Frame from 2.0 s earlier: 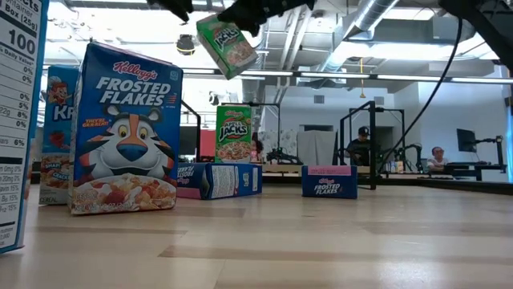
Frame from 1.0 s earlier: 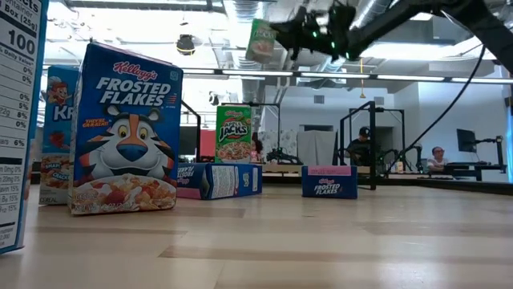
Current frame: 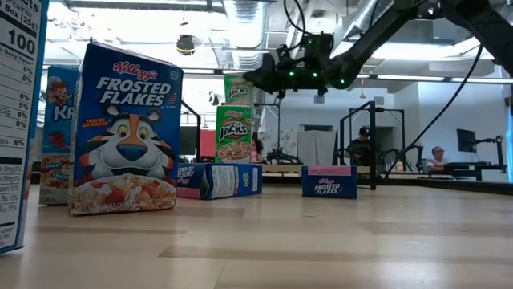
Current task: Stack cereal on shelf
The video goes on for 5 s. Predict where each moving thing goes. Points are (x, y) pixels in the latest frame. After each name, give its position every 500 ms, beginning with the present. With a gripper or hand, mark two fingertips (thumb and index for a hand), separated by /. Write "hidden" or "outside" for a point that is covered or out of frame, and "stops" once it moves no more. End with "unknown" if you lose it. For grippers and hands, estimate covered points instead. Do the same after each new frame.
human hand: outside outside outside (425, 8)/(370, 28) (385, 12)/(325, 25) (385, 12)/(328, 31) (387, 13)/(329, 35) (397, 15)/(337, 39) (406, 18)/(348, 49) (404, 17)/(347, 45) (397, 12)/(337, 28)
robot's right gripper: (244, 74)/(248, 79) (247, 77)/(251, 82) (249, 93)/(252, 99) (240, 104)/(243, 108) (241, 110)/(244, 114) (243, 108)/(247, 112) (243, 108)/(246, 113) (242, 109)/(245, 113) (243, 114)/(246, 121) (242, 113)/(245, 119) (241, 112)/(243, 115)

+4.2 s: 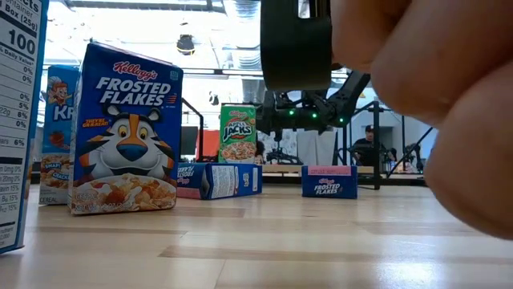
green Apple Jacks cereal box: hidden hidden hidden hidden (236, 114) hidden (233, 128) hidden hidden hidden hidden
human hand: (409, 20)/(353, 55) (401, 15)/(343, 38) (397, 12)/(337, 28) (392, 9)/(337, 24) (386, 7)/(335, 27) (384, 10)/(327, 39) (371, 4)/(310, 24) (382, 6)/(320, 31) (393, 8)/(329, 39) stops
robot's left gripper: outside outside outside outside outside outside (186, 6)/(197, 1) (223, 80)/(232, 71) (226, 80)/(233, 74) (231, 99)/(237, 94) (231, 102)/(236, 97)
robot's right gripper: (242, 113)/(245, 120) (241, 109)/(243, 114) (241, 112)/(243, 115) (243, 104)/(245, 108) (245, 102)/(247, 107) (244, 108)/(247, 113) (239, 105)/(240, 109) stops

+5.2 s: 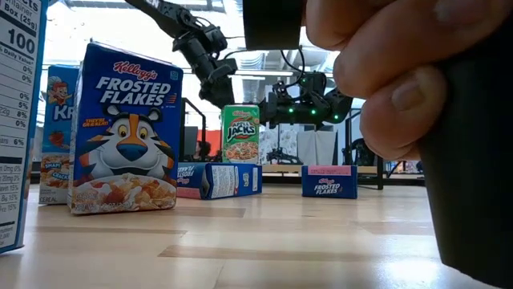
human hand: (393, 6)/(327, 35) (393, 7)/(328, 35) (397, 8)/(331, 40) (405, 8)/(339, 40) (401, 6)/(334, 35) (401, 9)/(332, 45) (404, 5)/(342, 34) (424, 7)/(383, 9) (428, 7)/(387, 6) (426, 5)/(379, 8) (425, 4)/(372, 10)
robot's left gripper: (230, 111)/(236, 107) (231, 116)/(236, 111) (231, 115)/(235, 113) (232, 115)/(235, 112) (232, 115)/(235, 113) (232, 115)/(234, 114) (228, 117)/(230, 116) (235, 116)/(236, 115) (236, 121)/(237, 121) stops
robot's right gripper: (240, 107)/(241, 111) (241, 107)/(242, 110) (241, 107)/(242, 111) (242, 109)/(243, 112) (241, 108)/(242, 112) (241, 108)/(241, 112) (243, 106)/(244, 113) (252, 89)/(254, 95) (252, 90)/(254, 97) (252, 95)/(253, 101) (251, 99)/(253, 105)

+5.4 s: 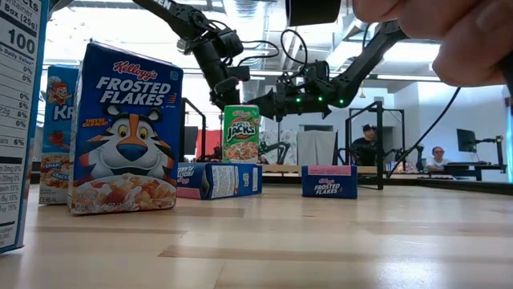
human hand: (425, 4)/(370, 11) (442, 4)/(392, 11) (437, 4)/(384, 9) (436, 4)/(378, 4) (481, 8)/(441, 4) outside outside outside outside outside outside
robot's left gripper: (237, 120)/(241, 120) (235, 112)/(239, 110) (240, 89)/(245, 87) (238, 89)/(243, 86) (236, 89)/(241, 87) (218, 37)/(220, 28) outside outside outside outside outside
robot's right gripper: (248, 100)/(249, 107) (246, 100)/(247, 107) (243, 105)/(244, 108) (240, 112)/(240, 112) (242, 109)/(242, 110) (272, 52)/(272, 57) (319, 70)/(307, 80) (333, 88)/(333, 89) (347, 132)/(347, 132) (329, 149)/(329, 150) (321, 138)/(321, 144)

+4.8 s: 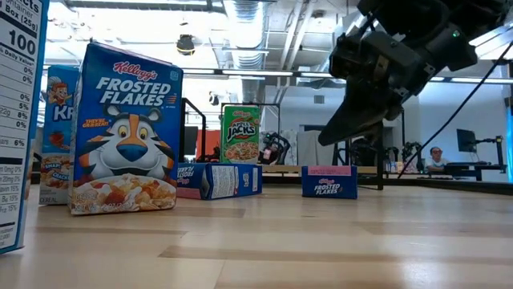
robot's left gripper: outside (63, 40)/outside (98, 72)/(81, 31) (93, 101)/(70, 69) (102, 91)/(81, 63) (99, 89)/(79, 60) (97, 89)/(78, 59) (101, 89)/(83, 61) (104, 87)/(89, 61) (97, 97)/(79, 70) (105, 90)/(85, 65)
robot's right gripper: (321, 140)/(321, 143) (341, 147)/(337, 158) (371, 153)/(358, 164) (389, 160)/(374, 170) (381, 161)/(369, 169) stops

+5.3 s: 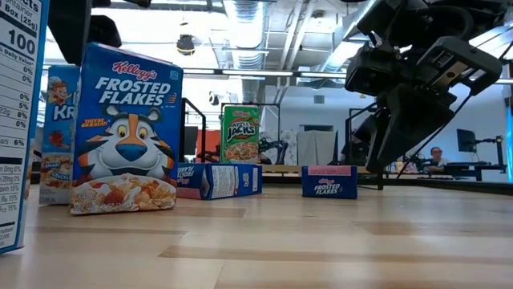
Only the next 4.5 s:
light blue Rice Krispies box: (82, 135) (82, 135) (82, 135) (82, 135) (82, 134) (108, 113) (168, 66) (220, 44) (242, 46) (268, 73)
robot's left gripper: (100, 89)/(77, 61) (101, 87)/(76, 61) (96, 100)/(67, 79) (95, 100)/(72, 85) (89, 99)/(74, 88) (101, 82)/(93, 73) (147, 40)/(147, 31) (207, 26)/(212, 22) (226, 31)/(230, 32) (256, 61)/(259, 63)
robot's right gripper: (381, 164)/(370, 172) (377, 163)/(366, 171) (375, 163)/(365, 171) (375, 163)/(365, 171) (378, 162)/(367, 171) (383, 163)/(371, 172) (385, 162)/(372, 171) (410, 166)/(393, 176) (392, 165)/(379, 175) (371, 167)/(363, 176)

